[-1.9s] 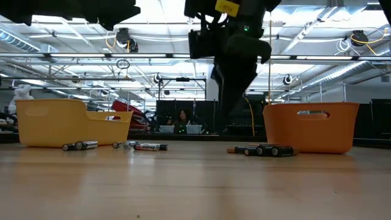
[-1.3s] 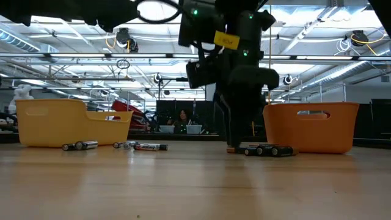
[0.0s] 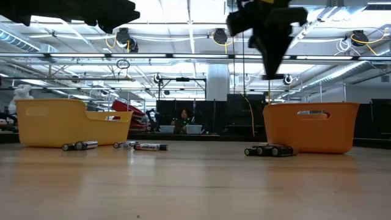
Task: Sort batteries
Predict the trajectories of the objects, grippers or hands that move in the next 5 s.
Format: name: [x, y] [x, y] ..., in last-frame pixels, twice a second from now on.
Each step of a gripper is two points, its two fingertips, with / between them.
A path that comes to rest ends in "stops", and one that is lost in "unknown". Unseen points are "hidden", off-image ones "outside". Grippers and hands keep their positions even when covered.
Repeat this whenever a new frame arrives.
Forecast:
black and copper battery: [261, 149] [261, 149] [256, 149] [252, 149] [247, 149] [240, 149] [237, 150] [239, 150] [239, 143] [238, 126] [237, 109]
black and copper battery: [268, 148] [268, 148] [266, 148] [264, 148] [261, 148] [258, 148] [262, 148] [264, 148] stops
robot's right gripper: [271, 80]/[271, 80] [292, 123]/[292, 123] [299, 142]/[299, 142] [300, 147]/[298, 146] [287, 103]/[287, 103] [237, 99]/[233, 99] [235, 137]/[230, 136] [231, 138]/[230, 138] [238, 155]/[236, 153] [235, 154]/[234, 154] [235, 108]/[235, 108]

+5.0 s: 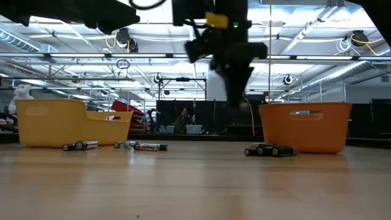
black and copper battery: [237, 109] [268, 87] hidden hidden hidden hidden hidden hidden hidden hidden hidden
robot's right gripper: [235, 108]/[235, 108] [264, 81]/[264, 81] [299, 120]/[299, 120] [297, 136]/[297, 136] [296, 136]/[296, 135] [248, 86]/[248, 87] [264, 110]/[253, 109] [299, 137]/[282, 134] [283, 113]/[269, 111] [296, 145]/[277, 141] [299, 149]/[280, 145]

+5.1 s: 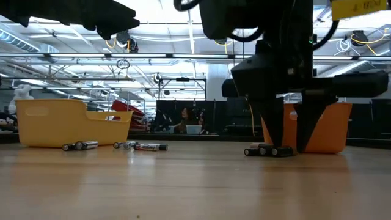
black and copper battery: [285, 151] [284, 141] [283, 131] [276, 112] [268, 83] [282, 89] hidden hidden hidden hidden hidden
black and copper battery: [255, 152] [254, 152] [253, 152] [252, 151] [249, 151] stops
robot's right gripper: [302, 152]/[283, 148] [296, 156]/[285, 154] [295, 155]/[290, 154] [279, 116]/[277, 116] [264, 75]/[263, 75] [286, 106]/[285, 105] [288, 126]/[288, 126] [284, 130]/[284, 130] [293, 145]/[291, 143] [293, 137]/[291, 135] [245, 81]/[244, 80]

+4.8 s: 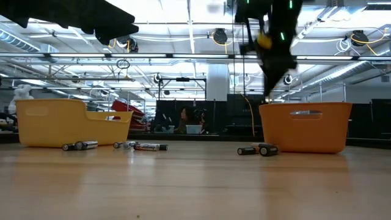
black and copper battery: [249, 151] [249, 151] [249, 151] [249, 151] [249, 151] [249, 151] [249, 151] [249, 151] [249, 151] [249, 151] [246, 135]
robot's left gripper: [139, 28]/[135, 18] [137, 22]/[130, 9] [135, 20]/[127, 6] [134, 26]/[127, 12] [134, 27]/[127, 12] [134, 27]/[127, 12] [138, 16]/[131, 4] [142, 22]/[139, 13] [140, 30]/[135, 20] stops
robot's right gripper: [267, 98]/[266, 96] [249, 103]/[240, 102] [273, 128]/[259, 126] [283, 157]/[269, 154] [272, 150]/[269, 149] [263, 73]/[262, 73] [295, 117]/[293, 116] [250, 82]/[248, 82] [242, 125]/[229, 122] [254, 133]/[238, 132] [254, 148]/[241, 146]

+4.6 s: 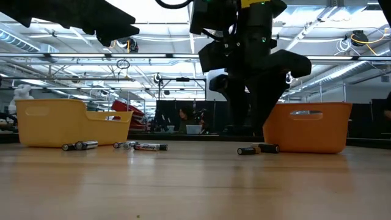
black and copper battery: [249, 151] [245, 131] [242, 112] [254, 101] [284, 103] hidden hidden hidden hidden hidden hidden
robot's right gripper: [255, 133]/[239, 132] [256, 151]/[244, 149] [248, 147]/[247, 147] [253, 93]/[253, 93] [292, 118]/[291, 118] [297, 136]/[297, 136] [295, 137]/[293, 135] [254, 88]/[254, 87] [242, 110]/[232, 107] [277, 147]/[258, 142] [273, 149]/[259, 146]

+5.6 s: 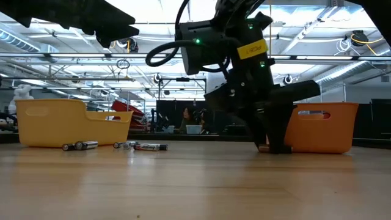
black and copper battery: [275, 149] [272, 149] [244, 73] [285, 75] hidden hidden hidden hidden hidden hidden hidden
robot's left gripper: [140, 31]/[135, 20] [140, 31]/[135, 20] [139, 34]/[135, 24] [154, 42]/[155, 33] [162, 85]/[162, 77] [153, 93]/[154, 86] [148, 87]/[151, 82] [149, 95]/[153, 90] [161, 110]/[158, 109] [156, 116]/[154, 112] [167, 131]/[167, 128]
robot's right gripper: [276, 158]/[264, 156] [270, 158]/[268, 158] [241, 78]/[240, 77] [294, 104]/[294, 104] [284, 126]/[284, 126] [279, 125]/[279, 123] [243, 85]/[245, 83] [236, 70]/[239, 71] [237, 83]/[240, 83] stops

